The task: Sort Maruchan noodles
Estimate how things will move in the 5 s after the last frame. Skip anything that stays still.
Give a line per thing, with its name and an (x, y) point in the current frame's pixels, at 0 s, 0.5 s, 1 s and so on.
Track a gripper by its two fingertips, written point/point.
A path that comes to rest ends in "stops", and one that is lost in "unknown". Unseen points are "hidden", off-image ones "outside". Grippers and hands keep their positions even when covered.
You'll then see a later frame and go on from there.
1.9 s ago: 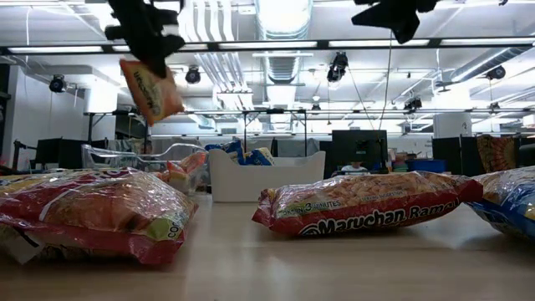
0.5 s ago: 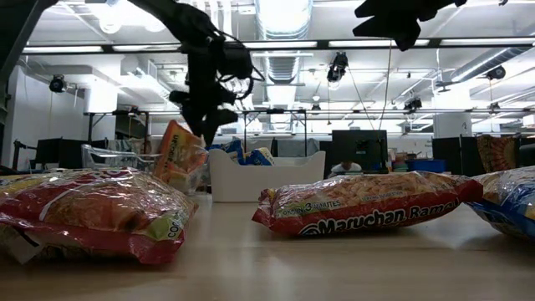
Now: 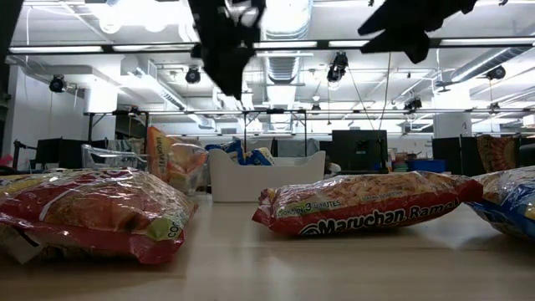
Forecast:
blue ramen packet: hidden hidden hidden hidden hidden hidden (339, 174) (324, 142) (296, 99) (297, 122) (298, 152)
robot's left gripper: (228, 97)/(236, 100) (228, 35)/(227, 30) (216, 5)/outside (207, 9)/(206, 4) stops
robot's right gripper: (358, 34)/(360, 49) (364, 73)/(373, 84) (355, 116)/(367, 123) (347, 154)/(351, 152) (348, 187)/(354, 183) (341, 196)/(347, 192) (341, 186)/(341, 186) (324, 128)/(324, 128) (295, 60)/(295, 60) (290, 92)/(290, 92) (298, 142)/(298, 143)

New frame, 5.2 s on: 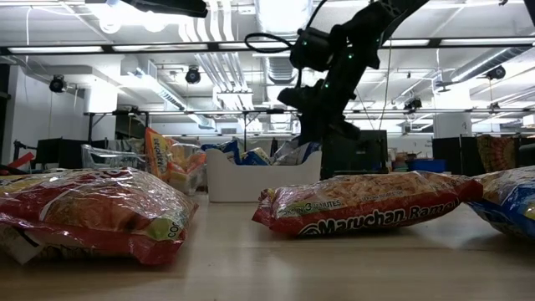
red ramen packet: (366, 204) (366, 204) (366, 204) (366, 204) (366, 204) (366, 204) (366, 204) (366, 204) (366, 202) (364, 195) (355, 190)
robot's left gripper: (206, 13)/(204, 8) (206, 13)/(204, 8) (207, 10)/(206, 2) (236, 32)/(231, 20) (282, 31)/(283, 18) (304, 64)/(308, 53) (285, 119)/(284, 114) (283, 150)/(282, 150) (291, 148)/(291, 148) (287, 210)/(287, 210) (284, 215)/(284, 215)
robot's right gripper: (301, 158)/(302, 158) (297, 142)/(309, 147) (317, 86)/(328, 98) (358, 68)/(354, 88) (363, 27)/(346, 49) (369, 3)/(354, 32) (388, 79)/(397, 111) (419, 129)/(433, 152) (395, 161)/(413, 186) (371, 182)/(392, 207) (334, 161)/(351, 194)

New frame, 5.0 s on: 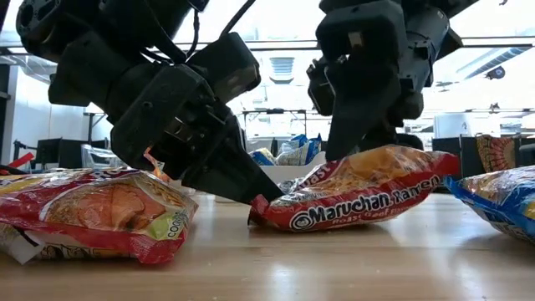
red ramen packet: (355, 190) (345, 185) (387, 64) hidden hidden hidden hidden hidden hidden hidden hidden
robot's left gripper: (284, 215)/(284, 215) (286, 210)/(286, 210) (272, 96)/(272, 96) outside outside outside outside outside outside stops
robot's right gripper: (334, 161)/(351, 194) (335, 180)/(338, 186) (374, 55)/(374, 56) outside outside outside outside outside outside outside outside

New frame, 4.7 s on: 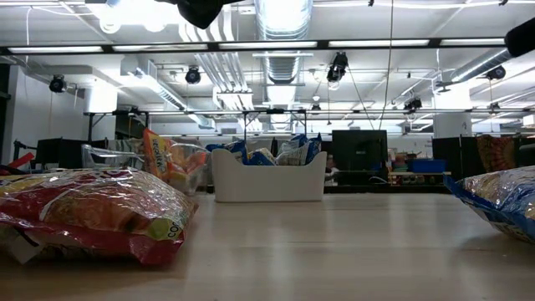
blue ramen packet: (512, 201) (512, 201) (512, 201) (512, 201) (512, 201) (512, 201) (512, 201) (483, 197) (373, 194) (341, 193) (341, 193)
robot's left gripper: outside outside outside outside outside outside outside outside outside (276, 88)/(276, 88) (294, 163)/(294, 163)
robot's right gripper: outside outside outside outside outside outside outside (522, 199)/(522, 199) (310, 142)/(310, 142) (317, 118)/(317, 118) (340, 126)/(340, 126)

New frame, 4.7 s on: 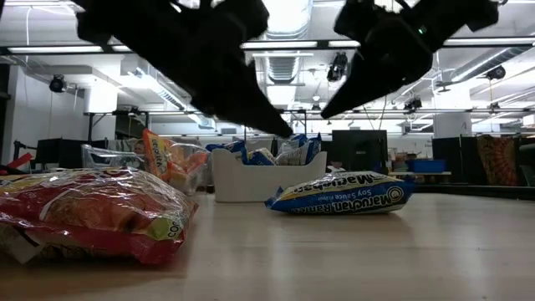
blue ramen packet: (341, 193) (341, 193) (341, 193) (337, 191) (331, 187) (328, 179) (315, 144) (285, 97) (270, 108) (262, 132) (260, 140)
robot's left gripper: (288, 131)/(288, 131) (295, 177)/(295, 177) (287, 185)/(287, 185) (284, 197)/(284, 197) (284, 206)/(284, 206) (281, 186)/(281, 186) (256, 61)/(256, 61) outside outside stops
robot's right gripper: (322, 116)/(322, 116) (355, 143)/(355, 144) (365, 153)/(376, 168) (346, 176)/(364, 200) (320, 174)/(332, 197) (323, 172)/(325, 177) (315, 130)/(315, 132) (285, 88)/(286, 89) (276, 86)/(276, 87) (263, 136)/(263, 136) (267, 127)/(274, 134)

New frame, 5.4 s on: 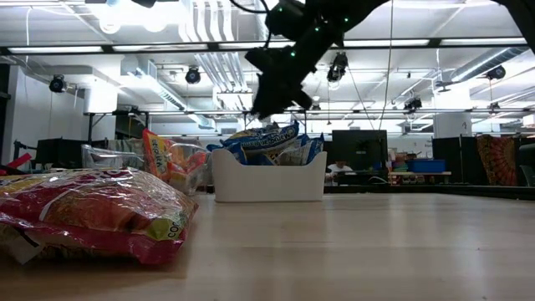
blue ramen packet: (260, 140) (262, 144) (264, 149) (265, 154) stops
red ramen packet: (92, 216) (92, 216) (92, 216) (92, 216) (92, 216) (92, 216) (92, 216) (138, 209) (196, 201) (204, 199) (216, 197)
robot's left gripper: outside outside outside outside outside (217, 17)/(217, 17) (148, 133)/(148, 133) (193, 192)/(193, 192) (207, 130)/(207, 130) (157, 201)/(157, 201) (166, 213)/(166, 213)
robot's right gripper: (254, 114)/(260, 118) (248, 131)/(248, 131) (246, 114)/(247, 115) (241, 149)/(241, 149) (266, 40)/(266, 40) (343, 50)/(343, 50) (348, 54)/(348, 54) (353, 50)/(353, 50) (353, 52)/(353, 52) (340, 89)/(343, 104) (287, 108)/(304, 145)

